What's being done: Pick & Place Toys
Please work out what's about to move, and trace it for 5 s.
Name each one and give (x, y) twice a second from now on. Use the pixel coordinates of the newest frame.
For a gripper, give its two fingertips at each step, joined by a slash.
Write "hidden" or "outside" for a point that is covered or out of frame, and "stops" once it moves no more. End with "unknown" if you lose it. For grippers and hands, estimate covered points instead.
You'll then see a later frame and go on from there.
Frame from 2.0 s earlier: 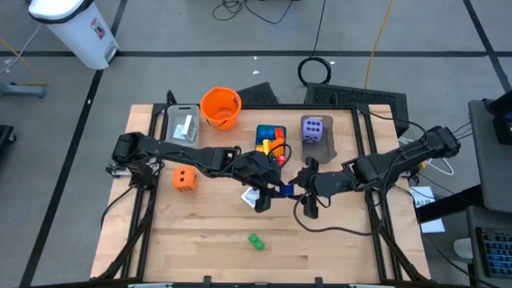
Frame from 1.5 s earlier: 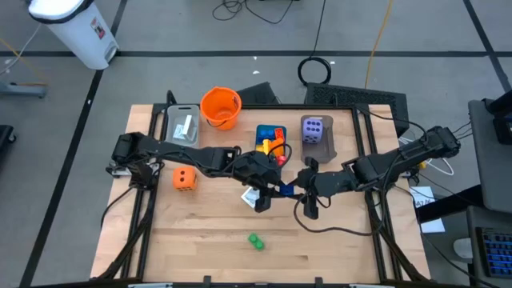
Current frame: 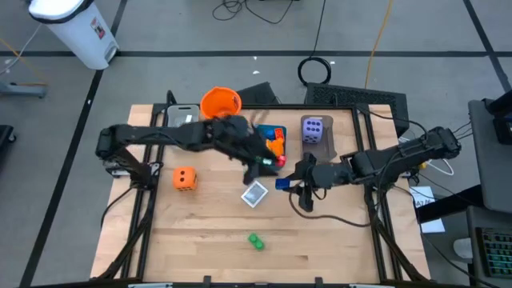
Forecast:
blue toy block: (282, 184) (275, 174) (267, 164) (262, 159) (261, 159) hidden hidden (260, 160) stops
robot's left gripper: (278, 161)/(278, 175) (249, 116)/(242, 133) (231, 113)/(222, 132) (230, 129)/(217, 147) (229, 135)/(216, 152) (226, 156)/(210, 171) (224, 180)/(211, 198) (239, 210)/(232, 231) (254, 238)/(247, 258) (256, 232)/(250, 252) (256, 231)/(251, 251)
robot's right gripper: (283, 188)/(284, 180) (276, 160)/(278, 154) (263, 153)/(265, 147) (262, 158)/(265, 152) (261, 160)/(265, 152) (249, 153)/(254, 144) (250, 174)/(253, 162) (265, 224)/(265, 208) (255, 248)/(259, 232) (254, 247)/(260, 235) (260, 244)/(266, 232)

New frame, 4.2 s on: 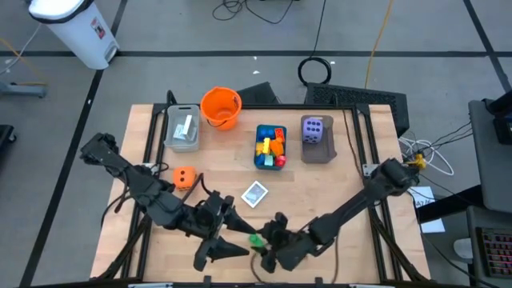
green toy block: (256, 242) (256, 242) (258, 238) (252, 218) (266, 144) (268, 141) (267, 153) stops
robot's left gripper: (255, 235)/(249, 255) (256, 232)/(250, 252) (257, 229)/(252, 249) (257, 229)/(252, 249) (245, 204)/(237, 225) (227, 166)/(221, 187) (223, 155)/(219, 175) (223, 156)/(219, 177) (234, 163)/(232, 183) (247, 165)/(248, 182) (253, 179)/(262, 193)
robot's right gripper: (251, 247)/(256, 233) (256, 249)/(263, 237) (261, 241)/(265, 232) (256, 223)/(259, 215) (268, 153)/(272, 147) (271, 145)/(276, 140) (269, 156)/(274, 151) (270, 155)/(277, 148) (259, 153)/(267, 146) (262, 163)/(266, 152) (278, 189)/(281, 175)

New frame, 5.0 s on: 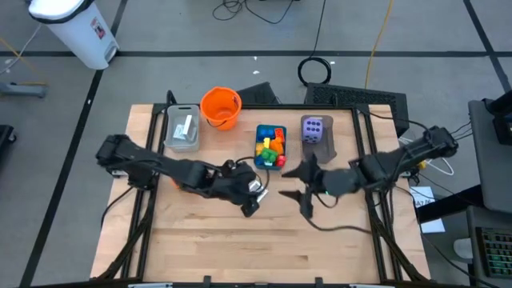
deck of playing cards: (254, 194) (254, 194) (254, 194) (254, 194) (254, 194) (254, 194) (254, 194) (251, 198) hidden (182, 127) (182, 128)
robot's left gripper: (253, 179)/(262, 193) (254, 182)/(264, 193) (253, 181)/(265, 194) (250, 185)/(264, 199) (247, 187)/(261, 200) (246, 190)/(260, 204) (245, 193)/(259, 205) (242, 194)/(254, 204) (223, 161)/(238, 170) (177, 125)/(195, 128) (165, 117)/(182, 117)
robot's right gripper: (278, 189)/(281, 175) (290, 200)/(291, 189) (296, 196)/(296, 185) (296, 196)/(296, 185) (296, 196)/(297, 185) (296, 196)/(297, 185) (296, 196)/(297, 185) (296, 196)/(297, 185) (296, 196)/(297, 185) (296, 196)/(296, 185) (293, 188)/(295, 179)

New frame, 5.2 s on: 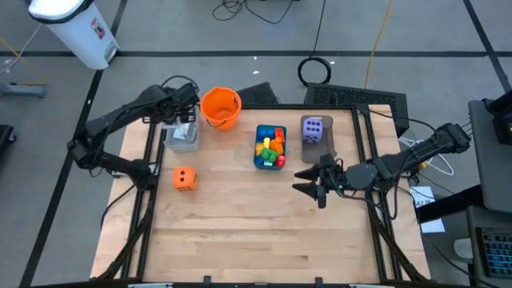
robot's left gripper: (161, 119)/(178, 119) (159, 118)/(176, 119) (168, 122)/(183, 123) (173, 123)/(189, 125) (172, 124)/(188, 125) (173, 124)/(189, 127) (172, 125)/(191, 127) (177, 124)/(192, 125) (193, 140)/(206, 143) (197, 166)/(210, 170) (219, 173)/(225, 180)
robot's right gripper: (293, 185)/(294, 176) (290, 175)/(293, 166) stops

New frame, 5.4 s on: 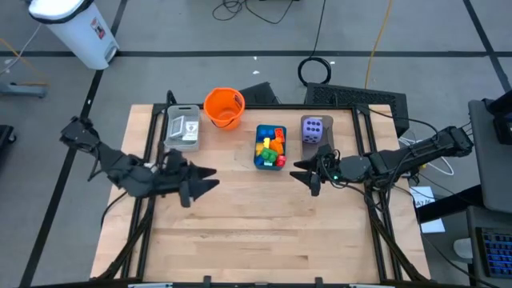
robot's left gripper: (218, 172)/(220, 182) (200, 163)/(200, 178) (164, 130)/(175, 147) (151, 106)/(156, 121) (170, 136)/(165, 159) (196, 145)/(198, 163) (183, 159)/(186, 175) (176, 160)/(180, 176) (170, 165)/(171, 181) (170, 162)/(173, 182) (174, 165)/(177, 185)

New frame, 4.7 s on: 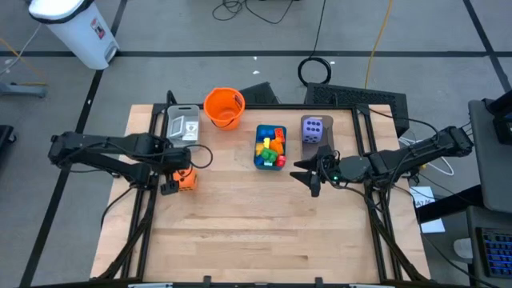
robot's left gripper: (172, 166)/(175, 186) (176, 167)/(177, 186) (178, 165)/(180, 185) (176, 166)/(186, 182) (170, 169)/(190, 170) (170, 176)/(190, 174) (175, 177)/(194, 174) (178, 177)/(197, 175) (174, 179)/(194, 179) (179, 175)/(198, 177) (180, 175)/(198, 177)

